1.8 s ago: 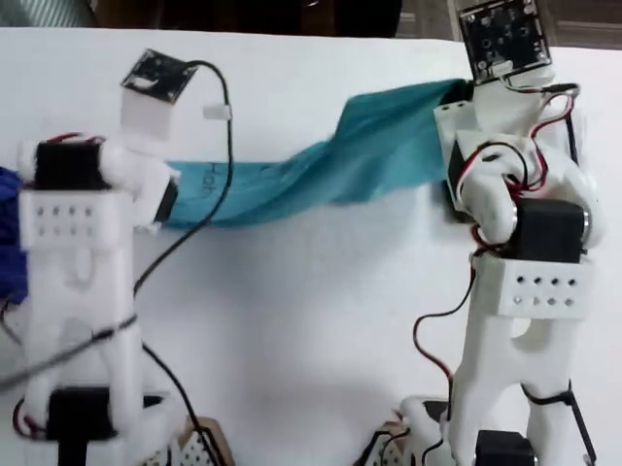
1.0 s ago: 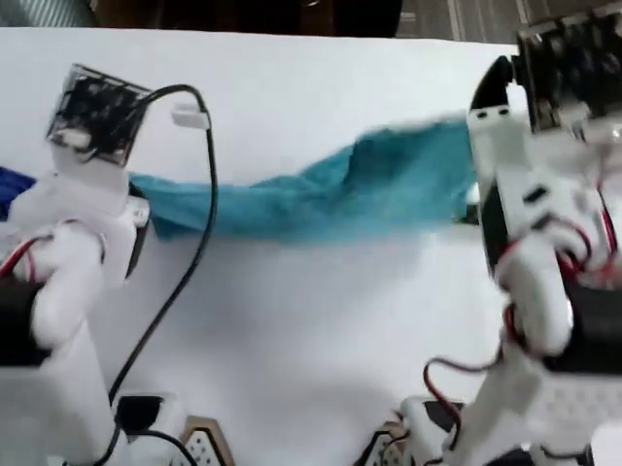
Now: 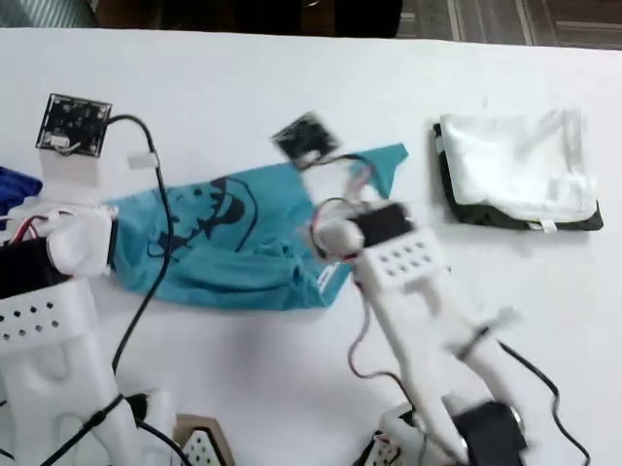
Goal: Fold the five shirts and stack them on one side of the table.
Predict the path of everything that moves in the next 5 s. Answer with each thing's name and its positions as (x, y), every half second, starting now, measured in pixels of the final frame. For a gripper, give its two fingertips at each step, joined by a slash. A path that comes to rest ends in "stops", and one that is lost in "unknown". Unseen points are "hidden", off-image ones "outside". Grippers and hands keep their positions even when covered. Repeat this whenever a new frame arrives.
teal printed T-shirt: (251, 233) (249, 234) (249, 234) (249, 234) (249, 235) (249, 235) (249, 235) (251, 231) (261, 219) (278, 218) (295, 217)
left gripper: (98, 215)/(89, 214) (96, 217)/(87, 217) (95, 217)/(87, 217) (95, 217)/(87, 217) (95, 217)/(87, 217) (95, 217)/(87, 217) (95, 217)/(87, 217) (100, 217)/(91, 216) (115, 213)/(106, 211) (104, 198)/(94, 196) (94, 183)/(82, 181)
right gripper: (321, 226)/(343, 211) (264, 255)/(285, 239) (266, 252)/(286, 236) (263, 257)/(277, 245) (267, 265)/(274, 258) (264, 256)/(276, 246) (269, 261)/(276, 255) (284, 229)/(291, 223) (347, 173)/(355, 167) (399, 159)/(411, 153) (452, 144)/(467, 140)

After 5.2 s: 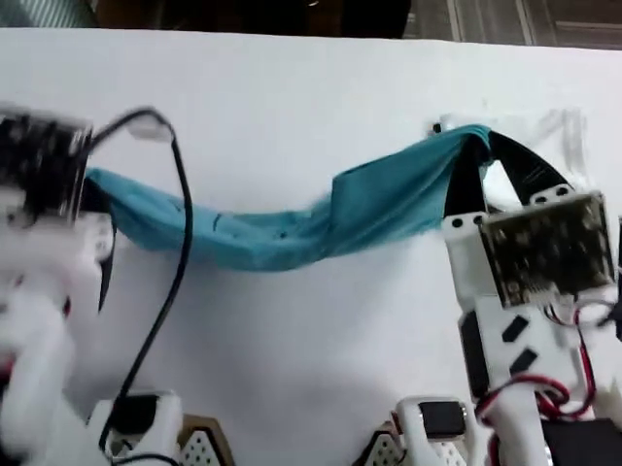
teal printed T-shirt: (301, 217) (290, 273) (330, 328) (329, 329) (326, 316) (311, 256) (301, 230) (292, 196) (291, 186) (292, 187) (292, 192)
left gripper: (89, 177)/(78, 175) (42, 226)/(21, 226) (48, 259)/(25, 261) (48, 260)/(25, 262) (51, 246)/(31, 247) (71, 171)/(58, 170) (94, 122)/(83, 121) (114, 76)/(105, 75) (131, 75)/(122, 73) (139, 85)/(131, 84) (142, 96)/(134, 95)
right gripper: (473, 139)/(489, 134) (525, 174)/(549, 166) (573, 289)/(610, 275) (565, 288)/(602, 273) (549, 256)/(583, 243) (495, 120)/(516, 114) (461, 77)/(478, 72) (432, 42)/(446, 38) (425, 31)/(437, 28) (420, 34)/(430, 31) (413, 43)/(422, 40)

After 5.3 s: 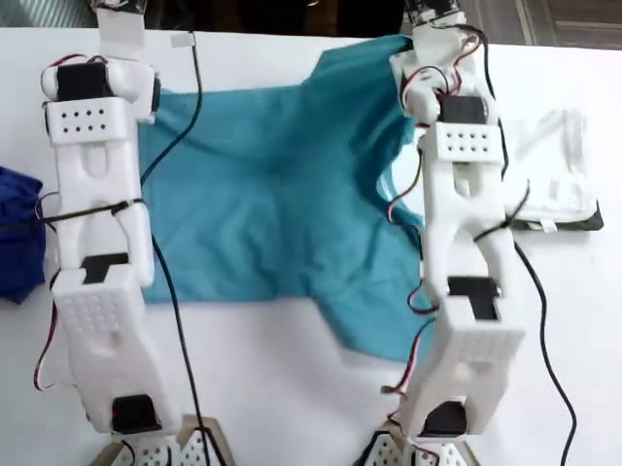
teal printed T-shirt: (292, 194) (293, 204) (294, 213) (294, 218) (294, 225) (295, 232) (296, 238) (297, 242) (298, 246) stops
left gripper: (144, 103)/(136, 102) (152, 122)/(145, 121) (158, 142)/(151, 140) (156, 162)/(149, 159) (148, 186)/(142, 183) (147, 200)/(140, 198) (145, 215)/(138, 213) (141, 234)/(135, 231) (139, 254)/(132, 250) (145, 272)/(138, 268) (150, 289)/(144, 285)
right gripper: (408, 48)/(417, 45) (397, 78)/(405, 75) (389, 104)/(396, 101) (395, 113)/(402, 110) (397, 130)/(404, 127) (402, 141)/(410, 138) (407, 153)/(415, 149) (415, 183)/(423, 179) (422, 217)/(430, 213) (416, 248)/(424, 244) (411, 279)/(419, 274)

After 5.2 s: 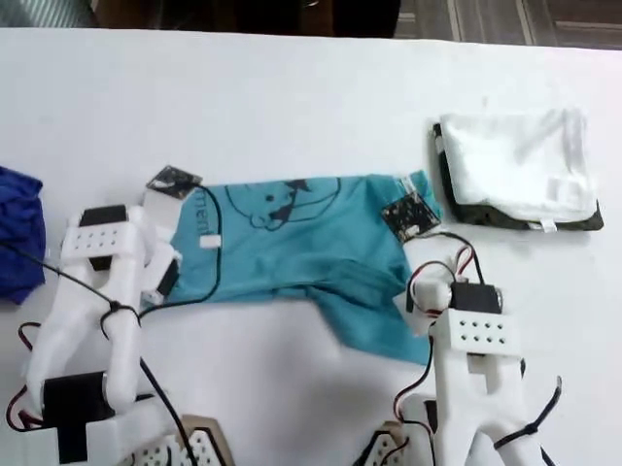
teal printed T-shirt: (299, 250) (299, 251) (298, 252) (298, 252) (298, 252) (298, 252) (298, 252) (294, 249) (287, 243) (279, 237) (278, 236)
left gripper: (153, 296)/(146, 292) (153, 286)/(138, 280) (153, 277)/(131, 268) (148, 253)/(125, 244) (143, 229)/(118, 219) (148, 217)/(124, 209) (160, 214)/(138, 208) (162, 208)/(143, 203) (158, 200)/(141, 196) (153, 192)/(139, 189) (132, 186)/(114, 182)
right gripper: (409, 291)/(417, 286) (411, 299)/(419, 294) (413, 308)/(422, 302) (407, 282)/(423, 273) (402, 257)/(425, 244) (394, 233)/(418, 221) (385, 211)/(406, 201) (384, 198)/(402, 190) (388, 192)/(402, 185) (391, 186)/(403, 181) (375, 180)/(395, 171)

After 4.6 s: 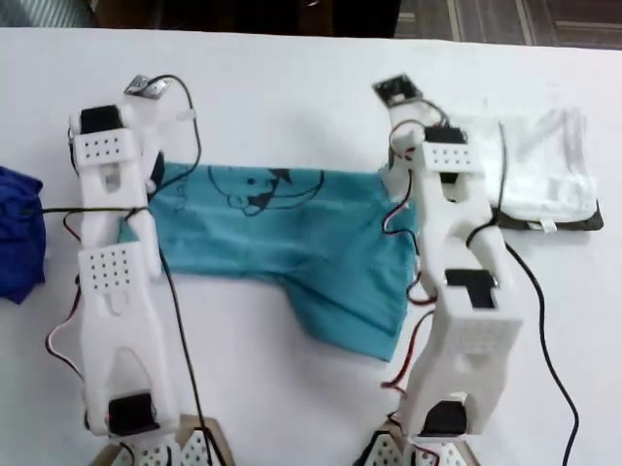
left gripper: (153, 190)/(139, 187) (127, 185)/(108, 181) (130, 232)/(112, 230) (134, 254)/(117, 252) stops
right gripper: (392, 184)/(403, 180) (369, 180)/(390, 170) (357, 233)/(378, 222) (338, 277)/(357, 264) (323, 300)/(343, 284) (322, 303)/(340, 288) (325, 301)/(339, 289) (328, 299)/(338, 289) (335, 300)/(346, 290) (343, 300)/(354, 290) (329, 302)/(342, 289)

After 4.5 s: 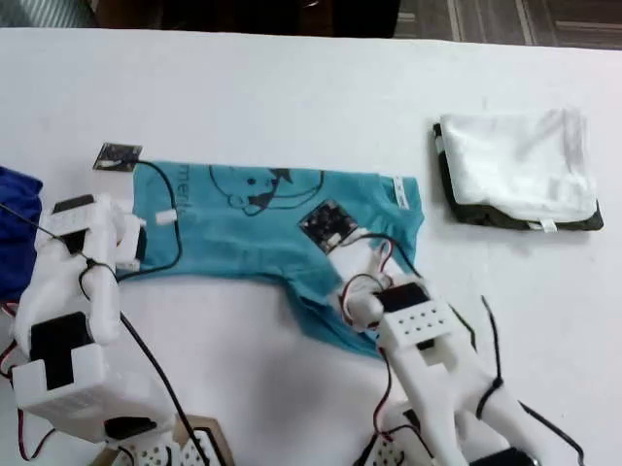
teal printed T-shirt: (278, 236) (278, 236) (278, 236) (278, 236) (278, 236) (278, 236) (278, 236) (278, 236) (277, 235) (274, 228) (272, 222)
right gripper: (343, 300)/(354, 290) (329, 302)/(342, 289) (315, 303)/(331, 288) (301, 305)/(320, 287) (307, 316)/(325, 299) (313, 327)/(331, 310) (326, 350)/(343, 334) (338, 350)/(350, 339) (343, 339)/(350, 332) (353, 283)/(360, 277) (347, 231)/(354, 225)

